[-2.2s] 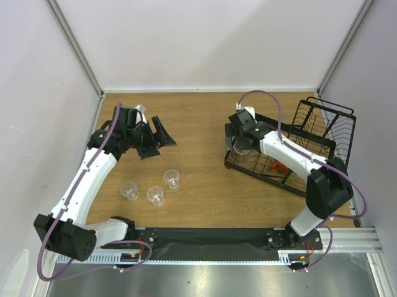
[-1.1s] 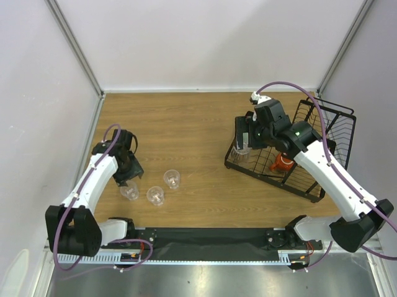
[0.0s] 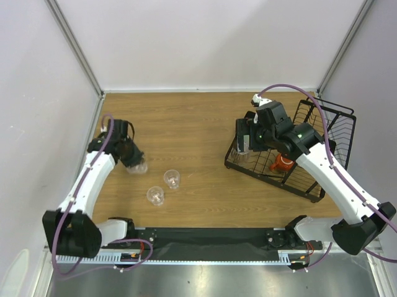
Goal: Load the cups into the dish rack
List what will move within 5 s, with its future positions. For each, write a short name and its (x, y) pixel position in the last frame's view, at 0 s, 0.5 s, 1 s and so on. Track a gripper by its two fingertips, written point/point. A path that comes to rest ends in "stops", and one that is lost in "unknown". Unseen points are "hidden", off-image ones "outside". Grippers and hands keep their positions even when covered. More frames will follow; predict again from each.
clear plastic cup: (137, 166) (188, 111) (234, 104) (242, 111) (245, 116) (251, 115) (296, 109) (325, 118) (327, 121) (326, 120) (325, 118)
robot's left gripper: (143, 161)/(143, 161) (192, 106)/(192, 106) (228, 104)/(228, 104) (235, 113)/(235, 113) (238, 118)/(238, 118) (241, 116)/(236, 118) (204, 100)/(213, 100) (180, 89)/(193, 81) (183, 95)/(195, 84) stops
robot's right gripper: (235, 146)/(257, 144) (237, 129)/(259, 129) (249, 121)/(263, 117) (244, 120)/(255, 115) (247, 118)/(254, 115) (250, 114)/(257, 114) (300, 106)/(311, 115) (338, 116)/(347, 127) (326, 117)/(335, 127) (326, 115)/(334, 124) (317, 111)/(333, 126)

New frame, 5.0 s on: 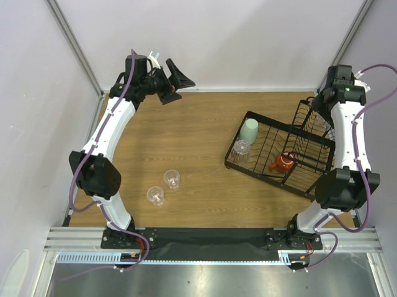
clear plastic cup: (172, 179) (172, 179) (172, 179) (172, 179) (172, 179) (172, 179) (172, 179) (172, 179) (173, 178) (179, 167) (200, 148)
robot's left gripper: (182, 96)/(194, 84) (181, 99)/(196, 88) (196, 115)/(215, 109) (175, 150)/(194, 144) (171, 167)/(191, 162) (172, 170)/(192, 164) (173, 175)/(190, 169) (177, 178)/(185, 175) (181, 177)/(181, 177) (183, 168)/(183, 168) (204, 147)/(204, 147)
robot's right gripper: (318, 111)/(334, 126) (311, 109)/(330, 125) (296, 117)/(319, 130) (279, 138)/(300, 149) (269, 167)/(287, 177) (266, 169)/(285, 179) (265, 167)/(284, 177) (266, 166)/(286, 175) (265, 164)/(285, 173) (263, 164)/(281, 172) (265, 148)/(284, 155)

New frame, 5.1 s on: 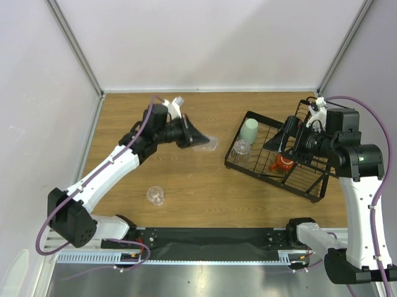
clear plastic cup: (206, 144) (240, 98) (249, 97) (257, 103) (260, 108) (261, 112) (275, 116) (292, 121) (316, 133) (322, 133) (319, 134)
robot's left gripper: (209, 140)/(209, 140) (237, 96)/(237, 96) (246, 94)/(246, 94) (253, 99)/(253, 99) (257, 102)/(257, 102) (258, 107)/(258, 107) (259, 120)/(257, 106) (230, 117)/(237, 106) (194, 118)/(207, 108) (184, 118)/(197, 107) (187, 117)/(199, 106)
robot's right gripper: (265, 146)/(283, 153) (271, 122)/(283, 135) (273, 111)/(280, 125) (269, 101)/(272, 114) (265, 100)/(269, 112) (264, 102)/(267, 112) (265, 109)/(268, 117) (295, 111)/(303, 119) (325, 125)/(337, 135) (324, 123)/(336, 132) (321, 123)/(332, 131)

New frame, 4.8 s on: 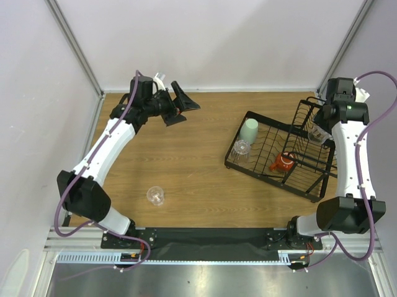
clear plastic cup: (156, 196) (156, 196) (156, 196) (156, 196) (156, 196) (156, 196) (155, 196) (157, 191) (187, 159) (216, 128) (238, 117)
robot's left gripper: (186, 118)/(199, 107) (188, 115)/(199, 104) (192, 122)/(205, 111) (183, 140)/(198, 131) (156, 167)/(174, 158) (152, 190)/(169, 178) (159, 192)/(170, 184) (160, 193)/(160, 193) (180, 157)/(180, 157) (220, 118)/(220, 118) (240, 118)/(239, 117)
robot's right gripper: (322, 124)/(333, 132) (317, 120)/(333, 131) (312, 119)/(333, 134) (298, 120)/(321, 134) (279, 124)/(301, 133) (274, 127)/(296, 133) (275, 130)/(297, 136) (275, 130)/(297, 137) (266, 132)/(285, 144) (263, 132)/(281, 143) (263, 129)/(280, 138)

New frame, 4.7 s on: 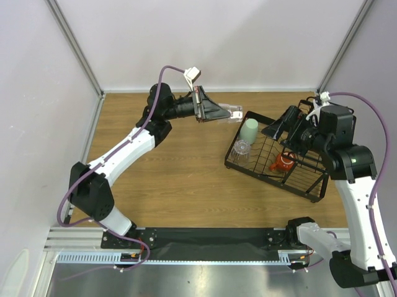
clear plastic cup: (230, 113) (246, 121) (247, 120) (247, 122) (242, 123) (246, 124) (249, 126) (249, 126) (258, 127) (285, 135) (310, 144)
robot's left gripper: (231, 114)/(231, 114) (246, 122)/(246, 122) (246, 122)/(246, 122) (243, 125)/(243, 125) (241, 123)/(241, 123) (245, 125)/(245, 125) (248, 126)/(248, 126) (248, 126)/(248, 126) (250, 131)/(247, 124) (222, 119)/(231, 114) (208, 127)/(221, 122)
robot's right gripper: (264, 130)/(281, 141) (260, 127)/(277, 135) (259, 122)/(272, 126) (260, 123)/(273, 127) (256, 123)/(268, 125) (253, 123)/(263, 126) (252, 123)/(260, 126) (253, 123)/(257, 126) (255, 125)/(261, 129) (292, 125)/(303, 133) (318, 141)/(331, 151)

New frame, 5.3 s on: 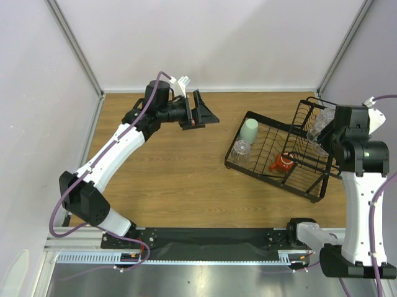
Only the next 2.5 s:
robot's left gripper: (205, 125)/(218, 120) (200, 124)/(214, 119) (200, 122)/(214, 117) (200, 121)/(214, 116) (203, 124)/(217, 119) (190, 138)/(204, 135)
robot's right gripper: (323, 139)/(336, 149) (313, 138)/(325, 147) (312, 144)/(324, 152) (309, 141)/(329, 154) (307, 132)/(330, 148) (290, 134)/(314, 146)

